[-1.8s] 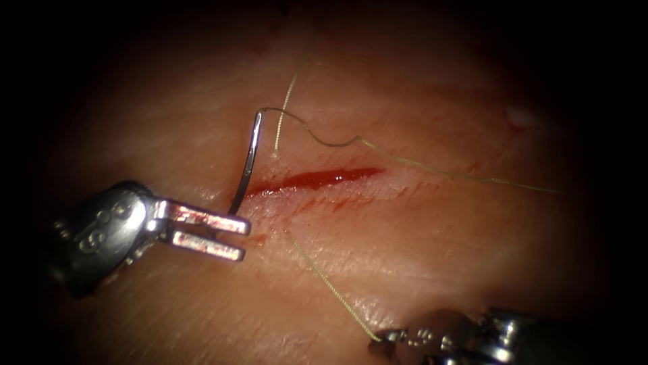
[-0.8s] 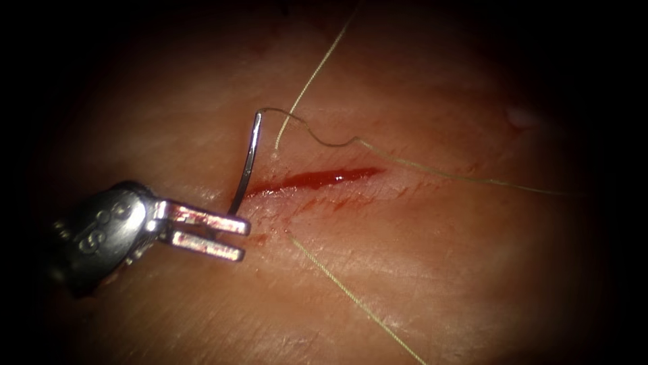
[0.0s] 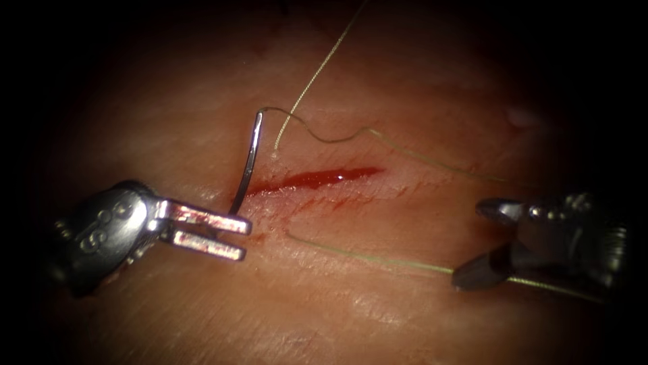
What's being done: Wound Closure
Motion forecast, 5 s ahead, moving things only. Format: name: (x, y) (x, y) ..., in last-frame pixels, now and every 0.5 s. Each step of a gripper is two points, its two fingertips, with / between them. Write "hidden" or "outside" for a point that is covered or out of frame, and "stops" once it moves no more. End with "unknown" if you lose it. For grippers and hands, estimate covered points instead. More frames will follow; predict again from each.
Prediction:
yellow-green suture thread: (388, 174) (364, 180) (364, 180) (359, 180) (354, 180) (350, 180) (348, 180) (348, 180) (350, 180) (370, 185) (364, 184)
right gripper: (477, 207)/(454, 281) (329, 188)/(302, 253) (295, 221)/(270, 276) (305, 247)/(291, 280) (316, 274)/(311, 284) (332, 307)/(327, 318) (359, 331)/(354, 342) (381, 352)/(375, 358) (416, 357)/(403, 364) (459, 300)/(439, 343) (415, 190)/(388, 256)

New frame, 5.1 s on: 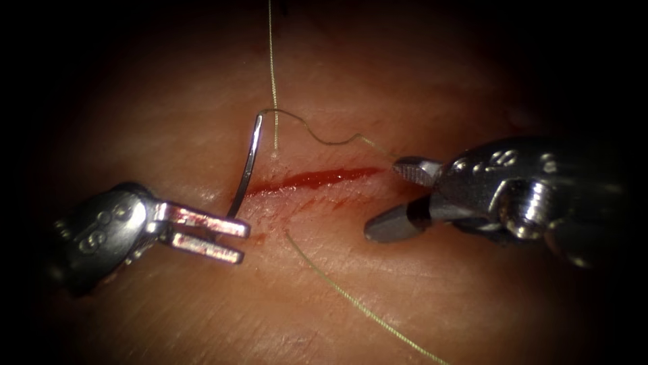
curved suture needle: (247, 177) (246, 176) (245, 176) (245, 176) (245, 176) (247, 176) (251, 175) (265, 172) (364, 105) (422, 73) (437, 99)
yellow-green suture thread: (357, 182) (357, 182) (371, 186) (362, 184) (352, 182) (351, 184) (351, 187) (359, 190) (346, 224) (341, 238) (344, 239)
left gripper: (249, 230)/(242, 258) (248, 229)/(241, 257) (247, 229)/(240, 257) (247, 230)/(240, 257) (247, 230)/(240, 258) (249, 230)/(242, 257) (255, 229)/(249, 256) (272, 225)/(266, 253) (389, 150)/(384, 176) (446, 102)/(445, 132) (424, 92)/(425, 146)
right gripper: (395, 165)/(366, 232) (300, 204)/(270, 261) (294, 237)/(287, 250) (306, 260)/(300, 271) (325, 293)/(319, 303) (347, 306)/(337, 327) (372, 302)/(354, 348) (407, 284)/(384, 346) (454, 282)/(431, 350) (477, 283)/(454, 353) (465, 282)/(442, 351)

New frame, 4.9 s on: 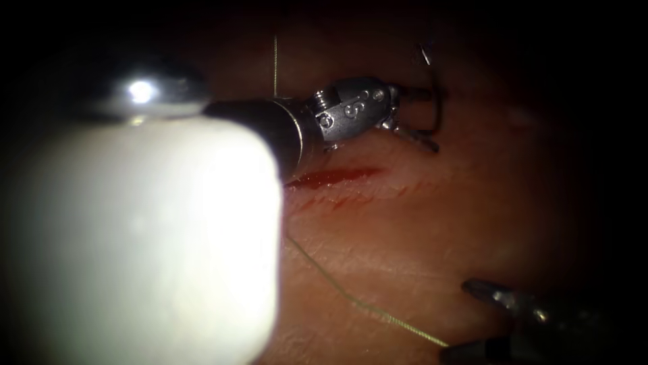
curved suture needle: (436, 96) (438, 111) stops
yellow-green suture thread: (341, 238) (353, 242) (322, 225) (322, 225) (322, 225) (322, 225) (318, 221) (318, 218) (319, 216) stops
left gripper: (434, 94)/(437, 149) (383, 83)/(377, 132) (283, 148)/(278, 188) (246, 182)/(245, 196) (238, 192)/(238, 204) (240, 193)/(240, 205) (240, 193)/(240, 205) (271, 206)/(268, 244) (310, 222)/(303, 294) (350, 238)/(337, 343) (364, 255)/(350, 354)
right gripper: (464, 286)/(441, 355) (469, 264)/(445, 335) (453, 203)/(429, 288) (328, 87)/(302, 144) (309, 76)/(276, 112) (293, 71)/(259, 99) (268, 73)/(255, 84) (304, 86)/(292, 102) (356, 101)/(339, 128) (408, 116)/(386, 154) (426, 141)/(404, 186)

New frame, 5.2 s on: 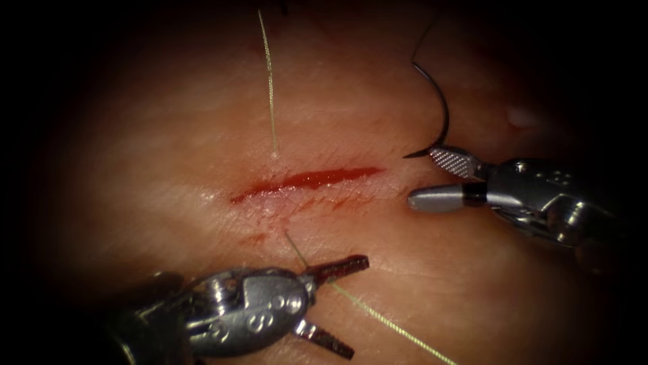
yellow-green suture thread: (320, 213) (339, 221) (358, 222) (345, 217) (337, 219) (338, 219) (341, 220) (337, 214) (331, 206) (324, 198) (321, 200)
left gripper: (368, 262)/(352, 354) (387, 290)/(384, 309) (302, 244)/(301, 259) (259, 220)/(259, 233) (256, 225)/(255, 238) (258, 228)/(257, 240) (260, 231)/(259, 243) (287, 231)/(286, 269) (321, 232)/(319, 302) (355, 232)/(352, 335) (389, 245)/(386, 321)
right gripper: (430, 152)/(408, 200) (449, 165)/(428, 213) (443, 168)/(425, 220) (376, 160)/(363, 226) (386, 166)/(371, 242) (377, 226)/(367, 290) (356, 245)/(349, 269) (326, 222)/(319, 236) (292, 187)/(285, 201) (259, 153)/(252, 165) (252, 161)/(245, 173)

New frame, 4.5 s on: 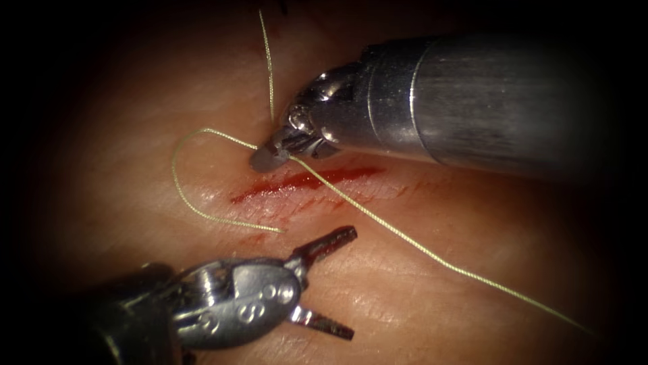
yellow-green suture thread: (324, 198) (321, 200) (318, 203) (315, 206) (303, 208) (307, 197) (329, 186) (316, 181) (304, 181) (293, 187) (290, 192)
left gripper: (355, 232)/(352, 335) (389, 245)/(386, 321) (422, 259)/(420, 308) (456, 272)/(454, 294) (415, 291)/(414, 305) (368, 310)/(367, 326) (350, 320)/(348, 338) (341, 328)/(339, 345) (330, 327)/(328, 345) (322, 303)/(320, 324) (310, 270)/(308, 294)
right gripper: (259, 153)/(252, 165) (252, 161)/(245, 173) (244, 168)/(238, 180) (237, 175)/(231, 188) (266, 156)/(253, 184) (333, 133)/(317, 187) (388, 131)/(386, 187) (391, 95)/(388, 143) (400, 70)/(396, 103) (315, 102)/(310, 113) (210, 83)/(206, 91)

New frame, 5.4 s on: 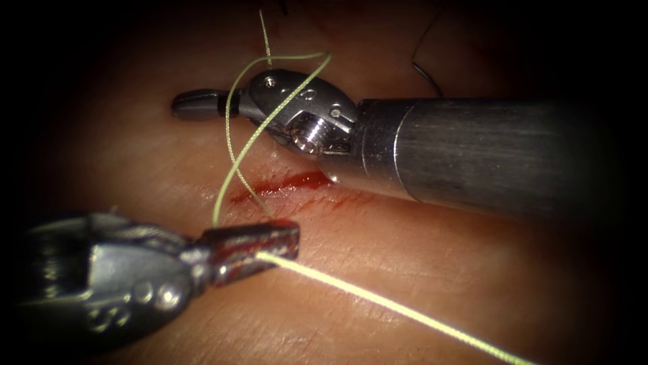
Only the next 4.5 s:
yellow-green suture thread: (296, 201) (309, 182) (279, 191) (266, 194) (279, 199) (269, 208) (274, 210) (279, 210) (285, 208) (309, 221)
left gripper: (299, 228)/(298, 252) (257, 158)/(257, 181) (217, 140)/(217, 161) (192, 155)/(192, 173) (184, 188)/(184, 203) (225, 237)/(224, 252) (288, 277)/(286, 293) (332, 294)/(328, 314) (371, 305)/(365, 330) (348, 250)/(343, 277)
right gripper: (175, 100)/(171, 109) (188, 167)/(184, 179) (172, 243)/(173, 255) (188, 248)/(191, 259) (208, 220)/(213, 232) (202, 157)/(207, 178) (194, 121)/(189, 166) (203, 123)/(192, 172) (217, 134)/(199, 184) (213, 162)/(197, 214)

